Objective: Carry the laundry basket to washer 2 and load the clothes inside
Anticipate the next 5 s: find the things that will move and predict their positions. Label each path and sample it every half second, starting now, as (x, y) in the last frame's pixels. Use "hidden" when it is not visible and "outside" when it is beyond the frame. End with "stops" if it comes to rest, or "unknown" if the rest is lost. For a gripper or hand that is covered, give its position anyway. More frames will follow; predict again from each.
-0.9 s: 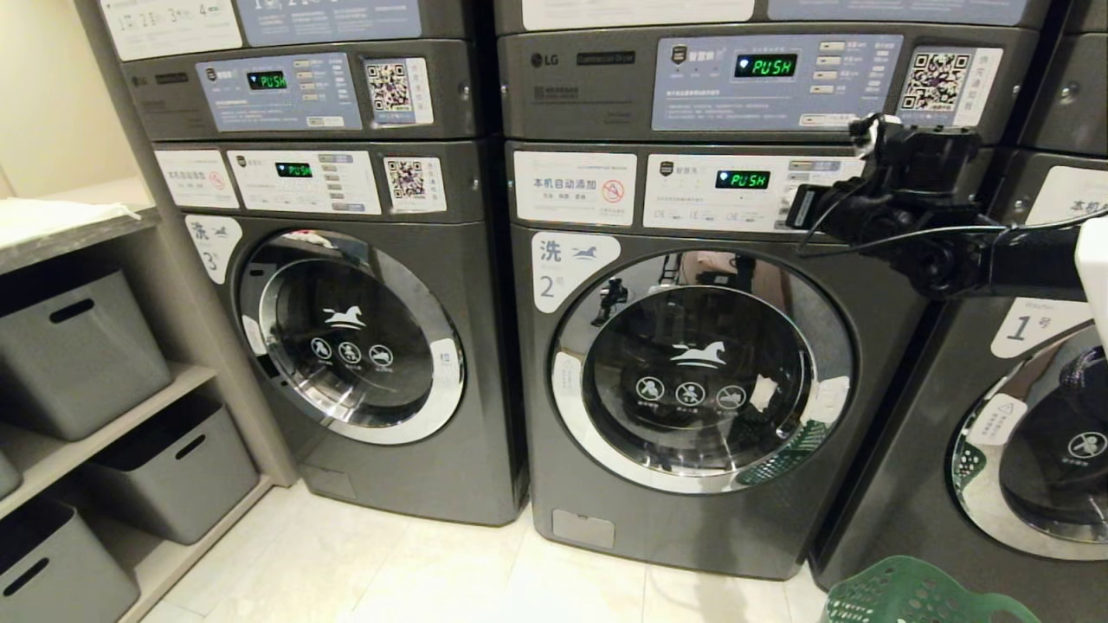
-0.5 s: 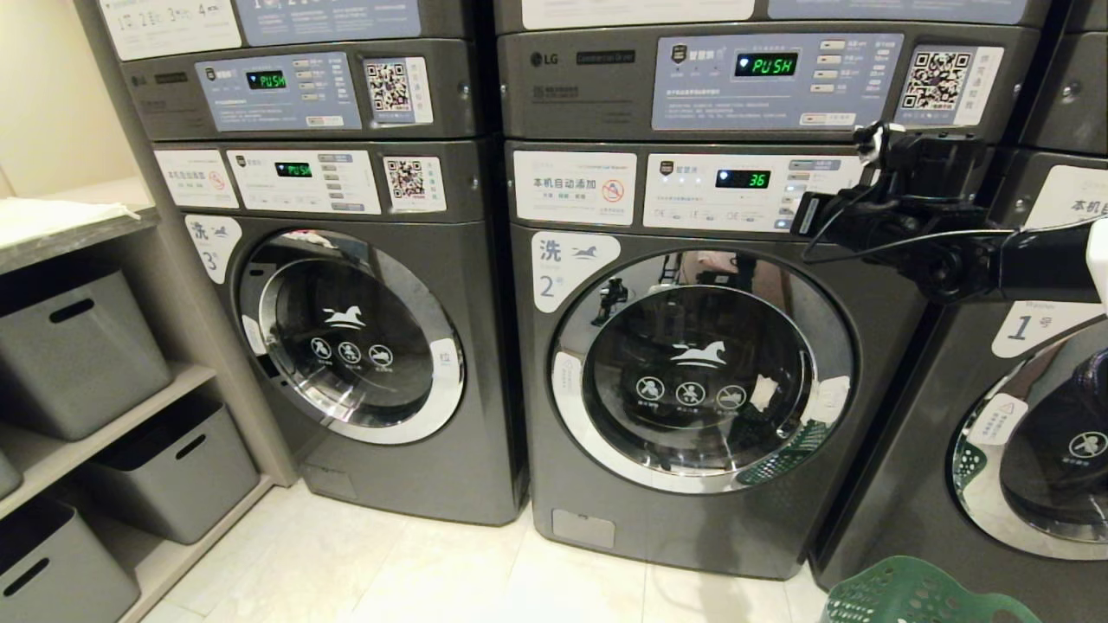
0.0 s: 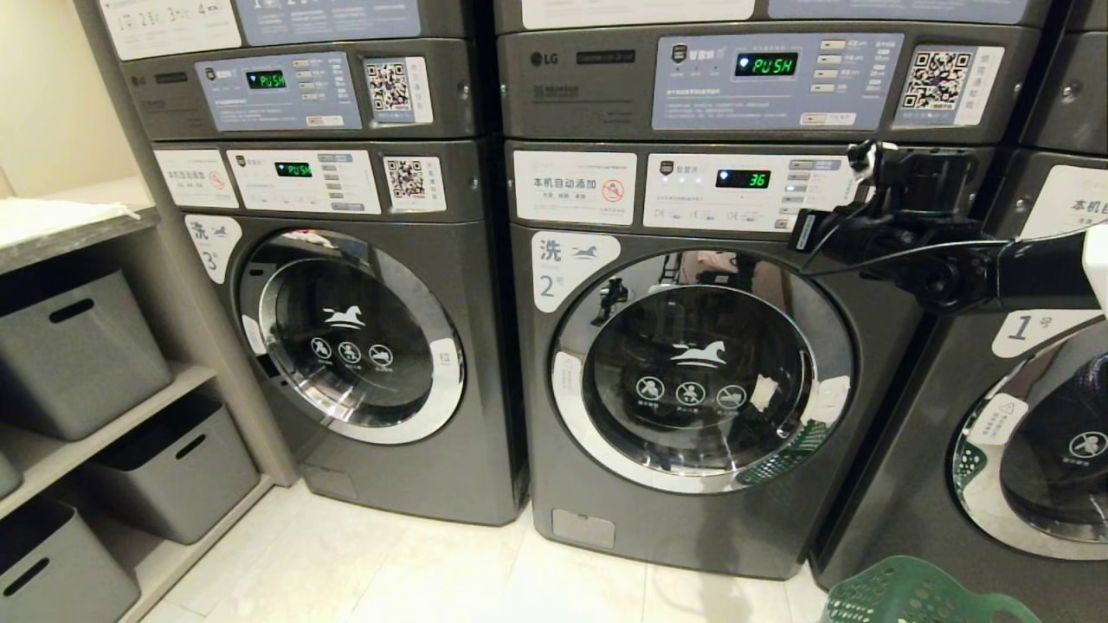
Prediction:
robot's right gripper: (810, 222) (808, 231) (807, 229) (804, 220) (801, 229) (805, 228) (817, 224) (816, 224) (829, 245) (948, 328) outside

